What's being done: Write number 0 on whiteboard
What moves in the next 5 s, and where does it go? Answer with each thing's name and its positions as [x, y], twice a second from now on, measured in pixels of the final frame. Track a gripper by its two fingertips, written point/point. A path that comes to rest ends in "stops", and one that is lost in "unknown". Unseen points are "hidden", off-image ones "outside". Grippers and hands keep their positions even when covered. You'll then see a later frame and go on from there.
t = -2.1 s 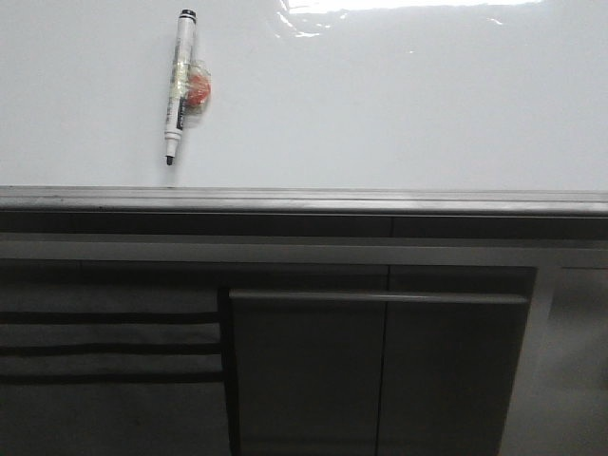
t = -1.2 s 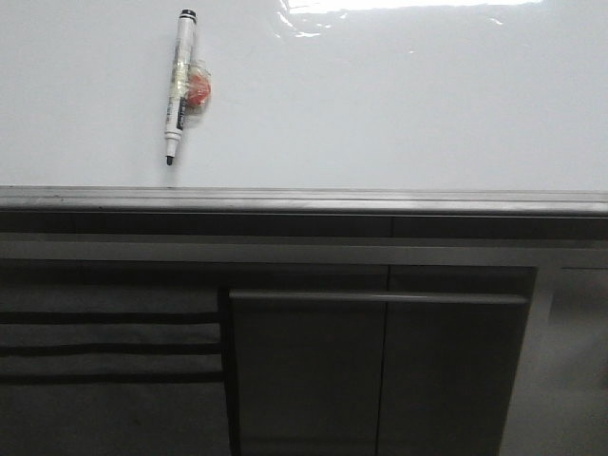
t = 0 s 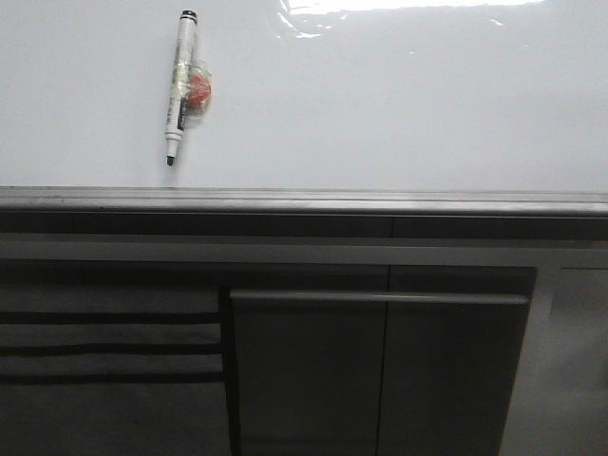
white marker with taped red magnet: [182, 87] [182, 87] [182, 87] [182, 87] [198, 85] [242, 92] [286, 98] [321, 101] [321, 90] [321, 78] [404, 63]
robot's left gripper: outside outside outside/[23, 43] [154, 122]/[191, 124] [183, 125]/[192, 126] [148, 145]/[154, 151] [198, 199]/[197, 210] [241, 146]/[240, 156] [240, 145]/[239, 154] [233, 87]/[245, 118] outside
robot's right gripper: outside outside outside outside outside outside [496, 68]/[490, 50] [358, 74]/[357, 53] [354, 72]/[353, 63] [357, 50]/[358, 43] outside

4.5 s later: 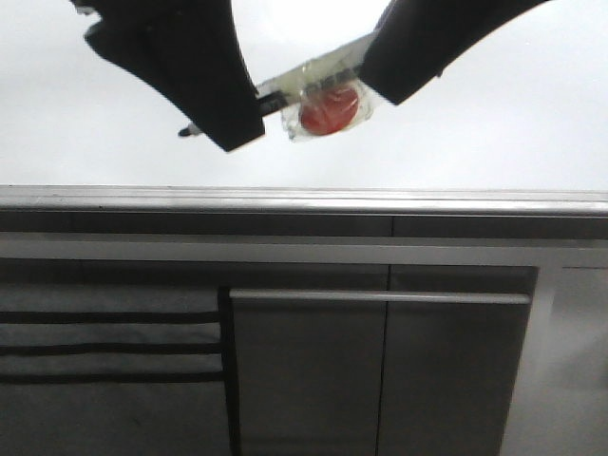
white marker with taped red magnet: [321, 78] [404, 63] [487, 48] [499, 71] [463, 116] [438, 82] [420, 32] [392, 36] [349, 36] [347, 36] [325, 35]
robot's left gripper: [233, 87]/[245, 118] outside outside outside outside outside outside [218, 26]/[228, 52] [276, 70]/[290, 107] [279, 68]/[283, 80] [277, 73]/[279, 81]
robot's right gripper: [357, 50]/[358, 43] outside [570, 7]/[581, 16] [525, 28]/[537, 32] [468, 48]/[480, 52] [475, 53]/[486, 57] outside outside outside outside outside

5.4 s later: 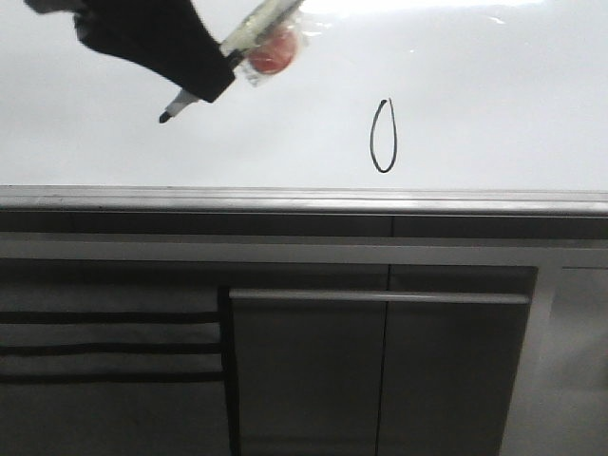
white marker with taped red magnet: [256, 31] [146, 43] [144, 77] [143, 91] stops
robot's left gripper: [202, 69]/[209, 73] [133, 80]/[143, 81] [132, 105]/[152, 106] [44, 38]/[79, 41] outside outside outside outside stops

